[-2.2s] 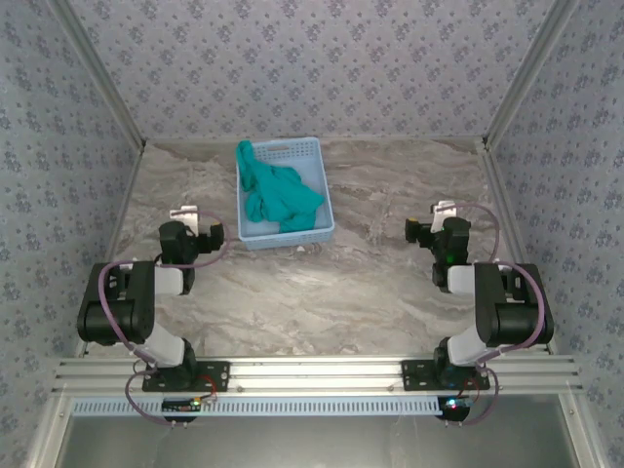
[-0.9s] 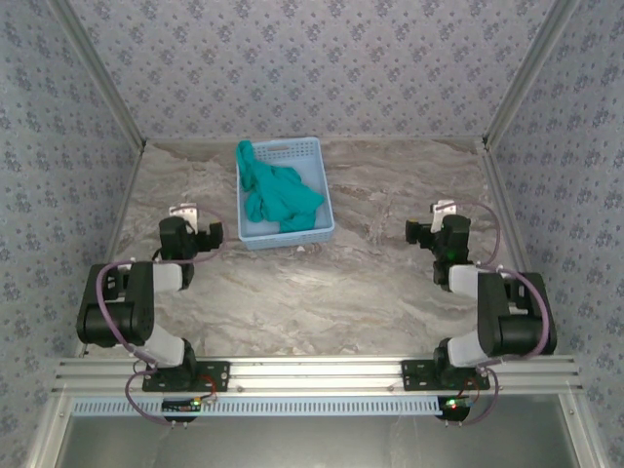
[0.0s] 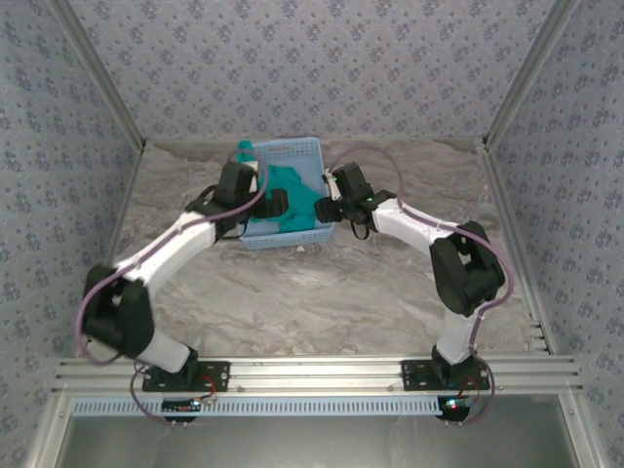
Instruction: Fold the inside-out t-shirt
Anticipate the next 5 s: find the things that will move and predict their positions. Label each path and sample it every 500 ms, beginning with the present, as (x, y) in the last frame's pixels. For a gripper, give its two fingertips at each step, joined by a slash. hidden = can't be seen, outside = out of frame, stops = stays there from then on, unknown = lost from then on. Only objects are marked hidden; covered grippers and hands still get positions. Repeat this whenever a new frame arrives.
teal t-shirt: (278, 192) (287, 190) (299, 197) (271, 224) (228, 251) (241, 259) (242, 259) (244, 261) (253, 264) (258, 263) (278, 257)
light blue plastic basket: (284, 193) (301, 190) (366, 187) (430, 191) (438, 193) (449, 189) (472, 180) (481, 175) stops
robot's left gripper: (248, 202)/(281, 199) (286, 210)/(294, 210) (300, 157)/(302, 157) (236, 192)/(238, 192) (226, 215)/(228, 215) (232, 218)/(233, 218) (241, 220)/(242, 220) (247, 226)/(248, 226) (261, 231)/(273, 230) (236, 261)/(254, 257) (231, 265)/(232, 265)
robot's right gripper: (320, 209)/(337, 204) (332, 215)/(335, 215) (417, 217)/(419, 217) (488, 219)/(504, 221) (389, 198)/(418, 197) (407, 225)/(424, 223) (440, 218)/(449, 218) (436, 204)/(453, 205) (353, 207)/(375, 201) (306, 261)/(323, 254) (322, 231)/(323, 230)

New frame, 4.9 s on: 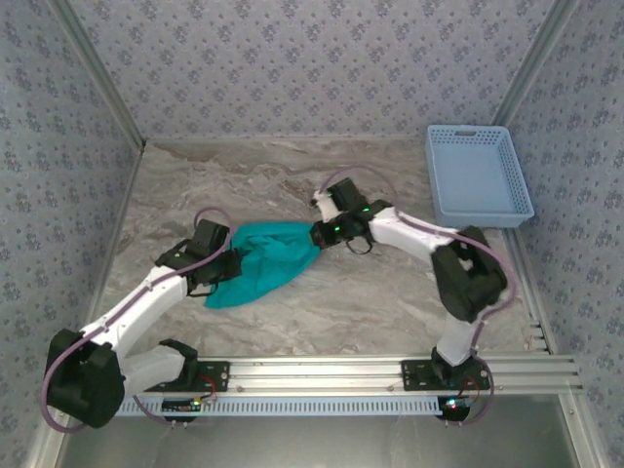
teal t-shirt: (261, 261) (379, 232) (405, 244) (365, 233) (315, 218) (291, 217) (296, 230) (300, 240) (295, 229) (306, 216) (339, 235)
robot's left gripper: (233, 267)/(233, 267) (224, 214)/(233, 213) (270, 256)/(288, 257) (258, 251)/(280, 250) (222, 243)/(244, 236) (236, 245)/(258, 240) (239, 250)/(261, 244) (235, 214)/(261, 210) (262, 209)/(262, 209) (263, 161)/(263, 161) (258, 191)/(279, 200)
robot's right gripper: (312, 239)/(313, 239) (374, 194)/(390, 191) (369, 246)/(390, 244) (356, 251)/(363, 250) (302, 210)/(303, 210) (357, 212)/(358, 213) (334, 233)/(349, 231) (314, 238)/(315, 238) (334, 202)/(334, 202) (374, 172)/(374, 171) (369, 173)/(370, 172)

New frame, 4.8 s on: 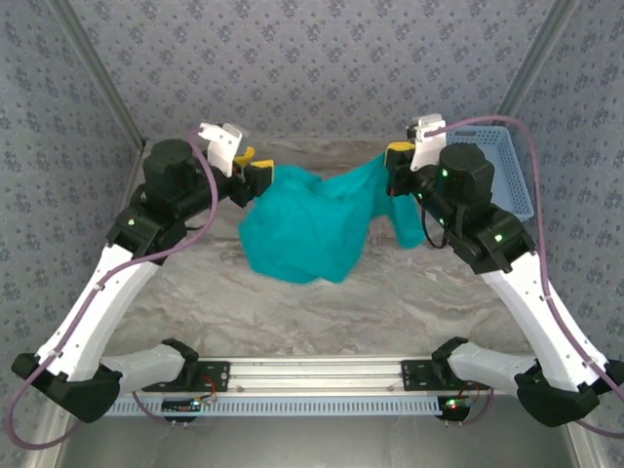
teal t-shirt: (324, 217) (356, 256) (370, 270) (359, 257) (300, 210) (281, 213) (308, 259) (302, 257) (297, 255) stops
robot's left gripper: (257, 154)/(274, 164) (289, 210)/(308, 224) (333, 227)/(344, 248) (341, 213)/(341, 213) (281, 73)/(282, 74) (284, 164)/(284, 165) (292, 168)/(293, 169) (241, 187)/(256, 184) (243, 237)/(265, 230) (244, 259)/(259, 252) (245, 228)/(246, 228)
robot's right gripper: (389, 148)/(389, 148) (364, 187)/(364, 187) (379, 173)/(379, 173) (400, 157)/(400, 157) (404, 77)/(405, 77) (348, 209)/(368, 182) (335, 252)/(344, 217) (327, 261)/(336, 235) (325, 283)/(332, 259) (328, 285)/(335, 262) (330, 296)/(337, 274)

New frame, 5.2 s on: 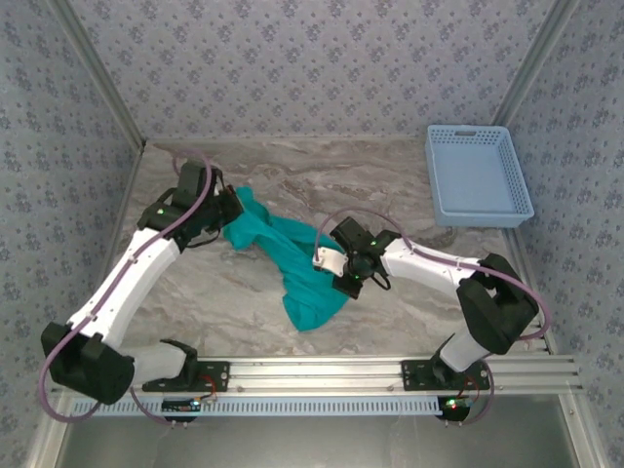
teal t-shirt: (293, 256) (276, 219) (288, 240) (285, 245) (281, 246) (279, 247) (279, 248) (287, 240) (300, 228) (313, 216) (302, 205)
robot's left gripper: (236, 207)/(237, 206) (202, 195)/(202, 194) (216, 247)/(216, 247) (212, 267)/(218, 262) (205, 316)/(225, 295) (200, 318)/(217, 299) (206, 299)/(209, 296) (199, 297)/(212, 285) (208, 299)/(209, 298) (192, 223)/(192, 223) (153, 161)/(153, 161)
robot's right gripper: (338, 285)/(338, 285) (358, 197)/(358, 196) (357, 287)/(361, 269) (364, 243)/(381, 232) (359, 251)/(375, 246) (359, 242)/(364, 241) (363, 237)/(363, 237) (366, 237)/(366, 237) (366, 241)/(367, 241) (392, 182)/(393, 182) (446, 148)/(446, 148)

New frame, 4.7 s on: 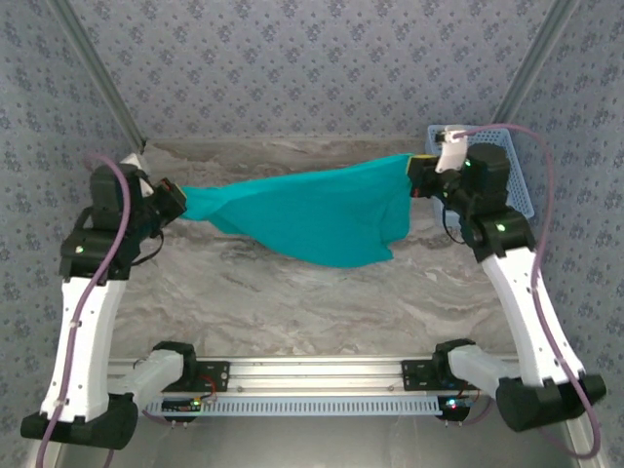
teal t-shirt: (318, 211) (292, 201) (300, 136) (295, 107) (294, 162) (295, 223) (292, 234) (290, 246) (288, 252) (287, 250) (293, 245)
robot's left gripper: (177, 194)/(178, 194) (144, 137)/(145, 137) (204, 59)/(204, 59) (190, 53)/(190, 53) (168, 76)/(169, 76) (225, 138)/(246, 134) (214, 167)/(239, 156) (215, 262)/(239, 251) (210, 256)/(235, 246) (211, 234)/(235, 227) (252, 189)/(275, 187)
robot's right gripper: (411, 160)/(412, 160) (444, 129)/(445, 129) (417, 69)/(417, 69) (418, 81)/(418, 81) (450, 102)/(450, 102) (400, 146)/(408, 148) (382, 179)/(398, 183) (376, 208)/(386, 209) (380, 225)/(387, 226) (379, 247)/(382, 248) (370, 256)/(381, 257)

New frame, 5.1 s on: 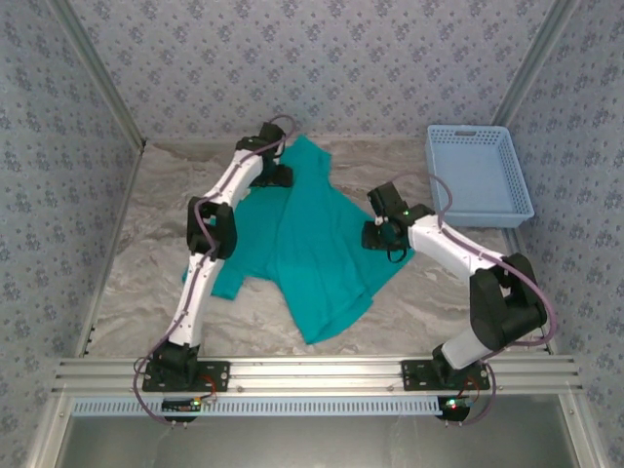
teal t-shirt: (299, 244) (303, 241) (305, 251) (301, 238) (298, 235) stops
robot's left gripper: (262, 185)/(285, 185) (232, 200)/(257, 195) (239, 220)/(253, 215) (250, 182)/(263, 180) (246, 173)/(267, 172) (235, 257)/(258, 257) (264, 260)/(285, 275) (275, 282)/(292, 300) (299, 272)/(311, 290) (313, 273)/(314, 273) (315, 257)/(315, 258)
robot's right gripper: (368, 242)/(379, 242) (348, 244)/(357, 244) (354, 268)/(363, 267) (344, 275)/(357, 273) (321, 306)/(327, 288) (307, 309)/(306, 302) (312, 301)/(313, 290) (318, 289)/(318, 288) (322, 269)/(323, 268) (330, 265)/(331, 262) (315, 296)/(321, 282)

